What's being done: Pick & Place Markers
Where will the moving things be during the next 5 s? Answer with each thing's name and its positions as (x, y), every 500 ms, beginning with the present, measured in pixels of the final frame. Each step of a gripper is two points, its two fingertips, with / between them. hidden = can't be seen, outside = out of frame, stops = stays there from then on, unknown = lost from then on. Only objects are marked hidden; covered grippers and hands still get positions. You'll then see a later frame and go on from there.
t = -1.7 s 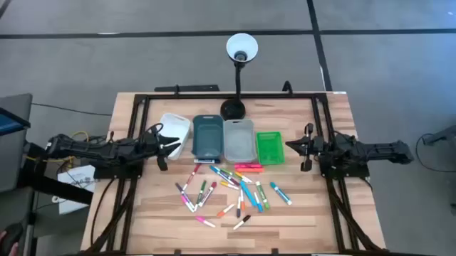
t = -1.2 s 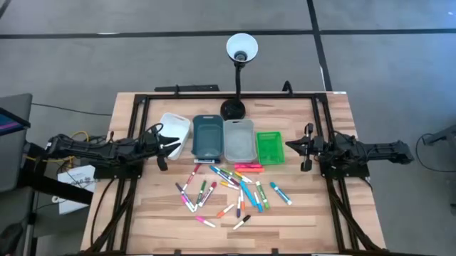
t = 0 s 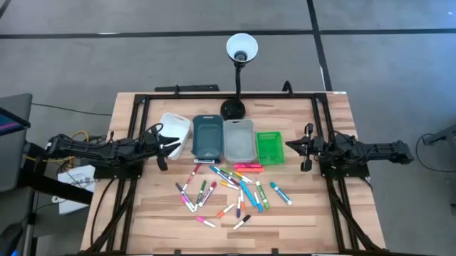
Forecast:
robot's left gripper: (180, 139)/(181, 144) (180, 139)/(181, 144) (180, 139)/(181, 144) (180, 139)/(181, 144) (180, 139)/(181, 144) (179, 138)/(180, 142) (178, 136)/(180, 140) (184, 134)/(185, 141) (201, 129)/(205, 141) (202, 160)/(200, 170) (195, 172)/(192, 181)
robot's right gripper: (285, 143)/(285, 143) (285, 143)/(285, 143) (285, 143)/(285, 143) (285, 143)/(285, 143) (285, 143)/(285, 143) (287, 141)/(287, 141) (288, 139)/(288, 139) (285, 139)/(285, 134) (257, 156)/(257, 149) (237, 161)/(238, 155) (225, 192)/(223, 186)

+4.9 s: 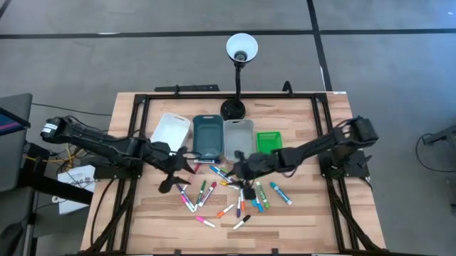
orange-capped white marker: (225, 210) (225, 210) (225, 210) (225, 209) (231, 191) (250, 153) hidden hidden hidden (268, 151) (268, 151)
robot's right gripper: (226, 185)/(225, 179) (225, 204)/(223, 198) (229, 213)/(226, 208) (229, 211)/(227, 208) (224, 197)/(224, 196) (252, 149)/(253, 148) (269, 146)/(269, 146) (266, 154)/(268, 153) (264, 152)/(269, 149) (245, 167)/(250, 162) (237, 199)/(241, 195)

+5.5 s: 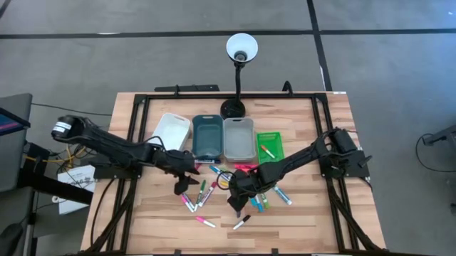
robot's right gripper: (239, 199)/(243, 195) (240, 199)/(244, 195) (242, 197)/(245, 194) (240, 189)/(241, 188) (270, 151)/(270, 151) (271, 145)/(271, 145) (262, 161)/(262, 161) (259, 196)/(262, 193) (260, 194)/(263, 191) (254, 201)/(257, 197) (259, 204)/(262, 200)

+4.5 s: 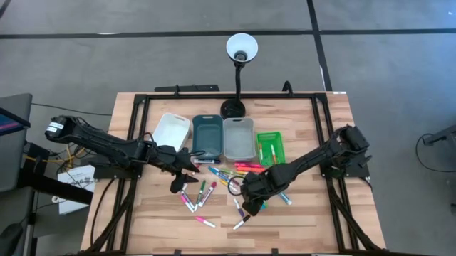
robot's left gripper: (199, 172)/(198, 181) (199, 172)/(198, 181) (199, 172)/(198, 181) (199, 181)/(199, 187) (192, 193)/(190, 198) (185, 195)/(182, 203) (186, 194)/(182, 202) (187, 196)/(183, 204) (187, 200)/(183, 207) (187, 201)/(183, 207) (187, 202)/(186, 203)
robot's right gripper: (254, 201)/(257, 197) (259, 204)/(262, 200) (260, 201)/(262, 198) (255, 189)/(255, 188) (268, 152)/(268, 151) (274, 137)/(275, 136) (269, 147)/(270, 146) (268, 152)/(269, 151) (265, 153)/(271, 149) (264, 154)/(271, 149) (259, 152)/(265, 147)

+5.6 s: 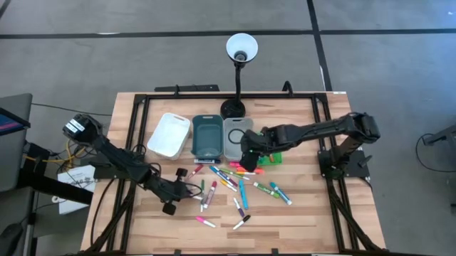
magenta-capped white marker: (192, 196) (195, 187) (198, 181) (198, 181) (198, 180) (199, 179) (199, 178) (199, 176) stops
robot's left gripper: (192, 195)/(192, 196) (196, 186)/(196, 188) (200, 180)/(200, 182) (201, 180)/(200, 182) (201, 180)/(200, 182) (201, 180)/(201, 182) (201, 178)/(201, 180) (202, 175)/(202, 178) (202, 175)/(202, 177) (202, 175)/(202, 178) (202, 171)/(202, 176)
robot's right gripper: (246, 155)/(250, 149) (227, 168)/(229, 160) (215, 177)/(215, 170) (206, 179)/(207, 171) (202, 179)/(203, 169) (201, 180)/(202, 172) (203, 182)/(204, 173) (205, 179)/(206, 174) (205, 176)/(205, 175) (205, 175)/(205, 174) (207, 172)/(208, 171)

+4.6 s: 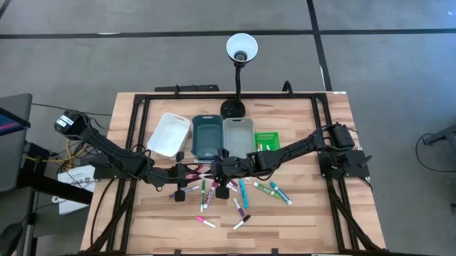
magenta-capped white marker: (199, 176) (200, 172) (237, 159) hidden hidden hidden hidden (264, 148) stops
robot's left gripper: (202, 174)/(202, 178) (202, 170)/(202, 176) (202, 170)/(202, 176) (202, 170)/(202, 176) (202, 178)/(201, 184) (203, 174)/(203, 179) (203, 179)/(202, 184) (190, 185)/(190, 189) (182, 187)/(182, 192) (180, 192)/(180, 197) (180, 188)/(180, 191)
robot's right gripper: (205, 175)/(205, 174) (208, 171)/(208, 170) (240, 149)/(241, 147) (269, 146)/(269, 145) (266, 145)/(267, 144) (266, 148)/(268, 147) (261, 153)/(266, 148) (241, 166)/(244, 161) (234, 167)/(237, 161) (233, 163)/(236, 157) (224, 167)/(227, 161)

